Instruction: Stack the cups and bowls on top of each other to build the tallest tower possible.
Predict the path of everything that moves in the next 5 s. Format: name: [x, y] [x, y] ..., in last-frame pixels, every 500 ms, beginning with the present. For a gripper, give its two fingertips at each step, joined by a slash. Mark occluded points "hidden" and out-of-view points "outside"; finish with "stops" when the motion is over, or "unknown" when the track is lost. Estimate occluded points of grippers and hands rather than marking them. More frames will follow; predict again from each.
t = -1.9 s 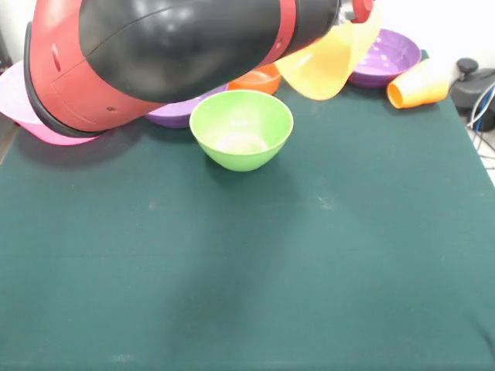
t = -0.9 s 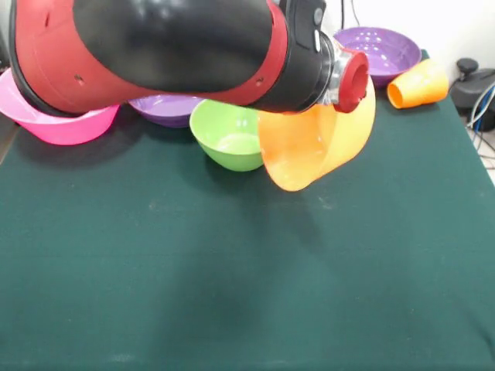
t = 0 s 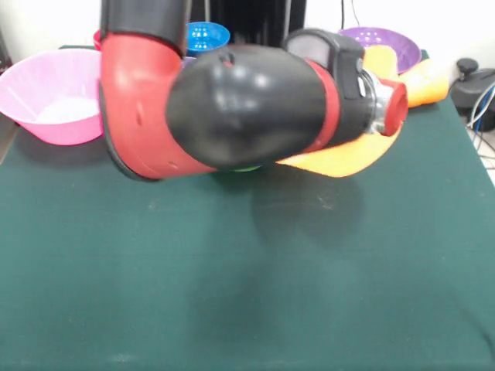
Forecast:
large orange bowl: [339, 113] [384, 142] [422, 129] [435, 107] [438, 103] [441, 111] [434, 121] [431, 125] [432, 127] [437, 132] [435, 135]
gripper: [390, 101]/[390, 101] [422, 112]/[422, 112] [460, 97]/[460, 97] [476, 77]/[476, 77] [483, 70]/[483, 70] [480, 80]/[480, 80] [469, 104]/[469, 104] [469, 120]/[469, 120] [470, 125]/[470, 125] [474, 130]/[474, 130] [468, 144]/[468, 144]

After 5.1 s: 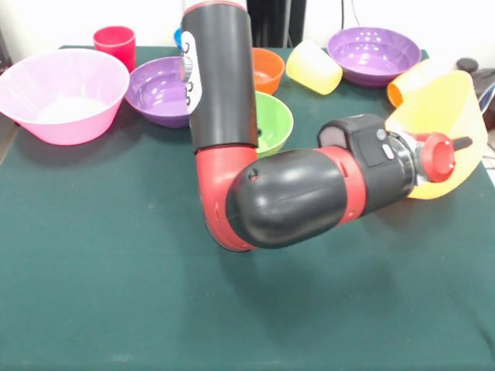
large orange bowl: [434, 135] [424, 145] [415, 149] [406, 153] [411, 163] [412, 167] [404, 152] [398, 134] [406, 134] [409, 134] [405, 133]
green bowl: [241, 129] [241, 129] [241, 129] [241, 129] [241, 129] [241, 129] [241, 129] [244, 128] [256, 123] [263, 121] [263, 121]
gripper: [460, 142]/[460, 142] [444, 122]/[444, 122] [428, 112]/[428, 112] [407, 122]/[407, 122] [415, 139]/[415, 139] [418, 147]/[418, 147] [403, 116]/[403, 116] [395, 80]/[395, 80] [412, 78]/[412, 78] [415, 78]/[415, 78] [406, 75]/[406, 75]

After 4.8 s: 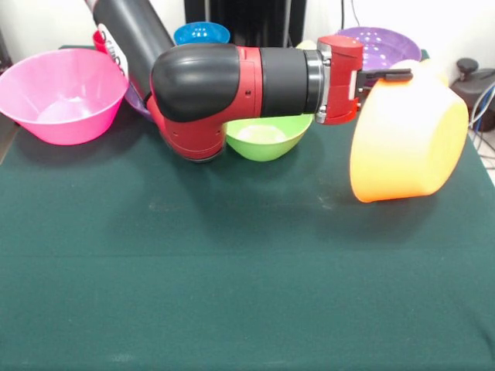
large orange bowl: [408, 134] [401, 131] [398, 133] [396, 134] [393, 136] [390, 138] [374, 147] [360, 158] [365, 166] [373, 174] [372, 196]
large pink bowl: [63, 96] [63, 96] [61, 96] [60, 96] [58, 96] [55, 96] [41, 96] [28, 96] stops
gripper: [411, 78]/[411, 78] [397, 74]/[397, 74] [388, 78]/[388, 78] [387, 79]/[387, 79] [384, 79]/[384, 79] [380, 79]/[380, 84] [367, 86]/[365, 119] [344, 110]/[340, 142] [347, 120]/[341, 153] [370, 124]/[362, 158] [377, 143]/[365, 177]

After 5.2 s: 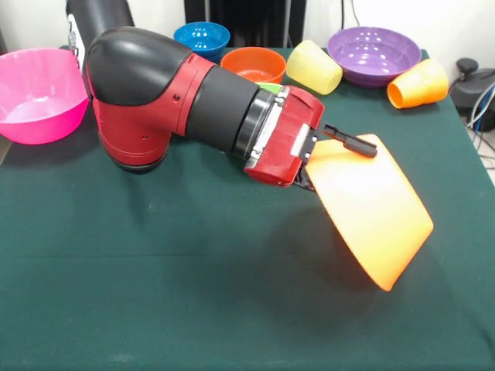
large orange bowl: [369, 209] [360, 221] [329, 230] [325, 231] [324, 235] [329, 236] [327, 260] [326, 271] [326, 270] [326, 270] [334, 268]
gripper: [374, 152]/[359, 187] [361, 166]/[346, 201] [310, 178]/[300, 215] [300, 184]/[291, 220] [296, 194]/[285, 230] [303, 193]/[290, 229] [298, 211]/[281, 247] [174, 328]/[140, 349] [152, 328]/[119, 347] [188, 301]/[159, 320] [266, 257]/[240, 276]

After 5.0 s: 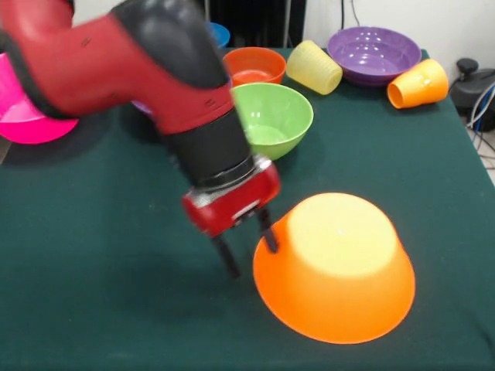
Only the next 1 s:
gripper: [266, 257]/[240, 276] [330, 196]/[297, 211] [360, 139]/[319, 146]

